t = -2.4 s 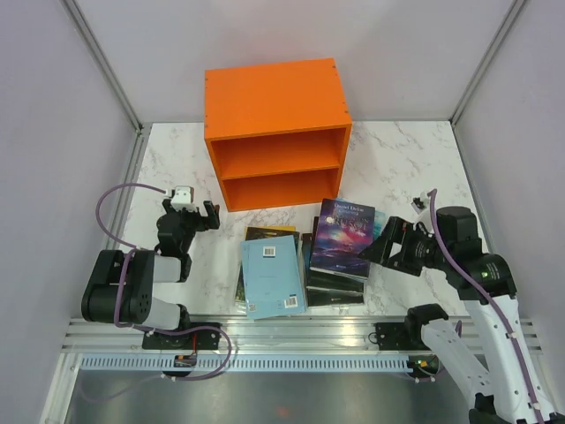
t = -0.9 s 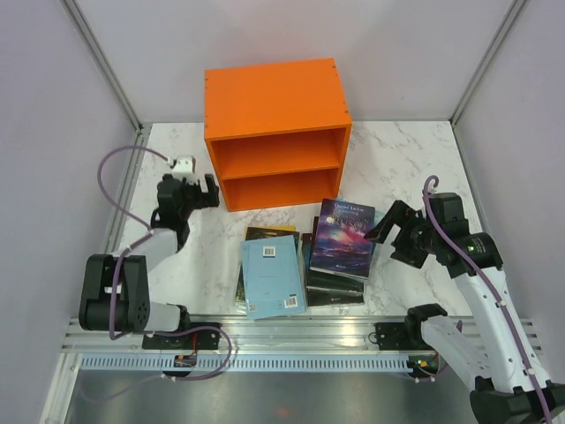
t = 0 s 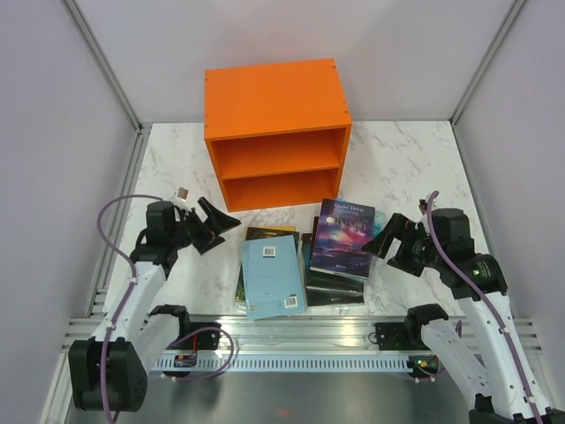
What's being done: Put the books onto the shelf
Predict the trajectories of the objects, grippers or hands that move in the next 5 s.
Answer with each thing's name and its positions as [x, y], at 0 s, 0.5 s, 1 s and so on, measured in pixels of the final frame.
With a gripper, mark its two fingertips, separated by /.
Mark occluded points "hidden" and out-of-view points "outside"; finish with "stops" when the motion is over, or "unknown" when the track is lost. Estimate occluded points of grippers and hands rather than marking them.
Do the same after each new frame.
light blue book: [273, 277] [273, 277] [273, 277] [272, 277] [271, 277] [263, 272] [277, 248] [277, 131] [306, 88] [304, 95] [309, 96]
robot's left gripper: [224, 237]/[238, 221] [224, 253]/[238, 236] [227, 260]/[242, 242] [232, 260]/[247, 243] [235, 262]/[249, 245] [236, 260]/[250, 245] [234, 254]/[248, 240] stops
robot's right gripper: [364, 247]/[387, 260] [346, 255]/[364, 266] [303, 290]/[325, 293] [281, 285]/[298, 290] [280, 294]/[293, 299] [279, 298]/[279, 298] [293, 274]/[293, 274] [294, 162]/[294, 162] [326, 107]/[326, 107] [326, 112]/[327, 113] [346, 100]/[361, 111]

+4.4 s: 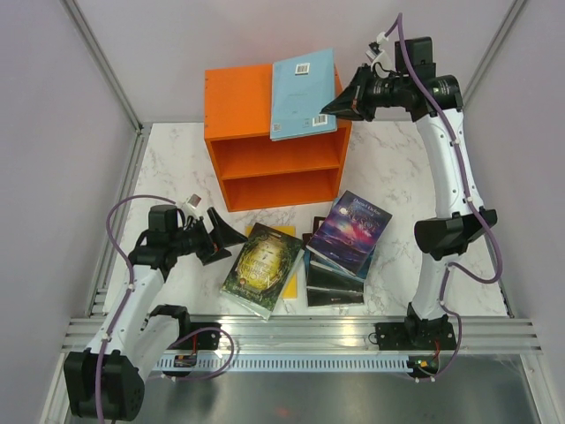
purple Robinson Crusoe book: [350, 232] [350, 232] [350, 232] [350, 232] [350, 232] [349, 231] [347, 226] [364, 212] [380, 170] [371, 111] [342, 54]
robot's left gripper: [231, 252]/[246, 239] [231, 252]/[246, 238] [231, 251]/[246, 238] [244, 253]/[263, 244] [248, 257]/[267, 249] [247, 261]/[266, 253] [245, 263]/[265, 254] [247, 260]/[267, 251] [248, 254]/[269, 246] [248, 255]/[268, 247] [247, 257]/[267, 250]
robot's right gripper: [326, 113]/[326, 113] [345, 98]/[358, 109] [386, 121]/[405, 133] [377, 195]/[392, 210] [372, 223]/[387, 237] [366, 217]/[377, 232] [374, 205]/[375, 207] [387, 201]/[389, 203] [411, 145]/[413, 146] [409, 77]/[410, 78] [377, 25]/[377, 26]

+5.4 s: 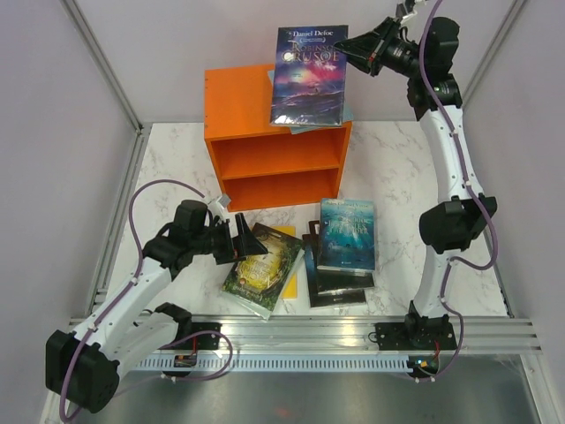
purple Robinson Crusoe book: [308, 77] [307, 84] [306, 89] stops
teal Jules Verne book: [347, 236] [347, 236] [347, 236] [347, 236] [347, 236] [346, 236] [346, 236] [344, 235] [341, 231] [344, 217] [344, 202]
robot's left gripper: [246, 257]/[266, 250] [246, 258]/[266, 251] [245, 258]/[266, 251] [245, 258]/[266, 251] [248, 257]/[269, 250] [249, 256]/[269, 250] [246, 260]/[266, 254] [245, 262]/[265, 256] [244, 265]/[264, 258] stops
robot's right gripper: [338, 47]/[338, 49] [330, 65]/[331, 67] [329, 63]/[333, 76] [356, 86]/[364, 103] [379, 158]/[387, 177] [367, 198]/[373, 217] [365, 201]/[370, 219] [351, 201]/[356, 216] [354, 207]/[355, 210] [364, 188]/[366, 191] [366, 164]/[366, 167]

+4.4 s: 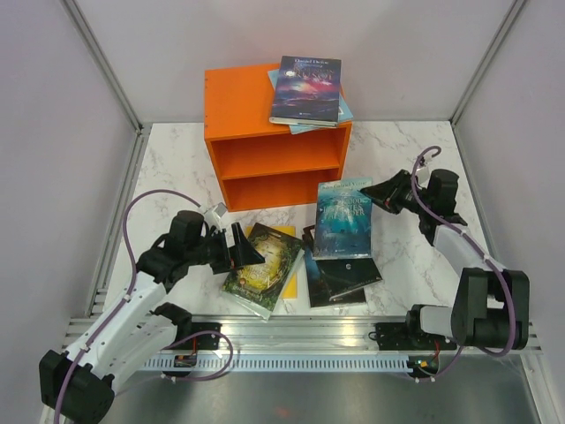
teal Jules Verne book: [343, 219] [344, 204] [345, 189] [351, 139] [327, 93] [307, 74] [308, 80] stops
robot's right gripper: [363, 191]/[364, 194] [367, 167]/[367, 169] [367, 155]/[367, 156] [379, 101]/[377, 104] [355, 20]/[355, 25] [330, 50]/[330, 56] [332, 50]/[336, 66] [334, 66]/[349, 88] [341, 61]/[352, 81] [393, 140]/[397, 161] [367, 231]/[377, 252]

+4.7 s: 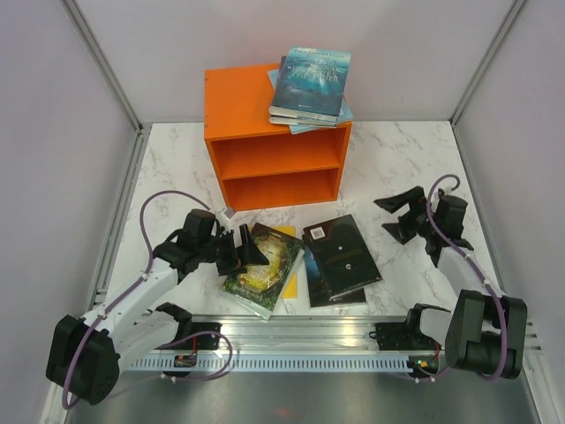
black book: [342, 256] [340, 254] [338, 251] [336, 248] [332, 227] [325, 202] [316, 181] [309, 163] [306, 155] stops
robot's right gripper: [376, 201]/[383, 223] [362, 244]/[372, 263] [357, 264]/[362, 273] [354, 264]/[355, 264] [357, 238]/[357, 239] [350, 217]/[350, 218] [339, 201]/[339, 202] [330, 177]/[330, 178] [324, 156]/[330, 175] [332, 165]/[338, 186] [327, 176]/[330, 185]

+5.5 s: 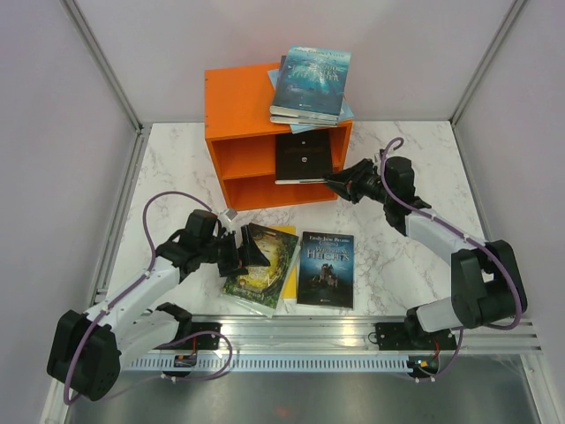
green and gold book: [260, 266] [260, 266] [260, 266] [260, 266] [262, 268] [265, 269] [273, 272] [283, 273] [294, 275] [309, 272] [320, 263]
pale green book: [261, 273] [261, 273] [261, 273] [261, 273] [261, 274] [263, 275] [270, 278] [277, 279] stops
robot's left gripper: [249, 271]/[269, 263] [248, 270]/[269, 263] [248, 270]/[268, 263] [235, 261]/[259, 250] [229, 258]/[254, 247] [225, 261]/[251, 251] [248, 275]/[275, 269] [259, 267]/[286, 259] [269, 269]/[298, 263] [285, 273]/[310, 264] [288, 267]/[311, 257]
robot's right gripper: [324, 178]/[325, 182] [325, 168]/[326, 172] [327, 162]/[335, 184] [310, 234]/[324, 250] [300, 248]/[317, 263] [292, 257]/[310, 270] [289, 258]/[307, 271] [288, 264]/[307, 276] [294, 270]/[312, 281] [307, 267]/[316, 274] [326, 264]/[328, 266]

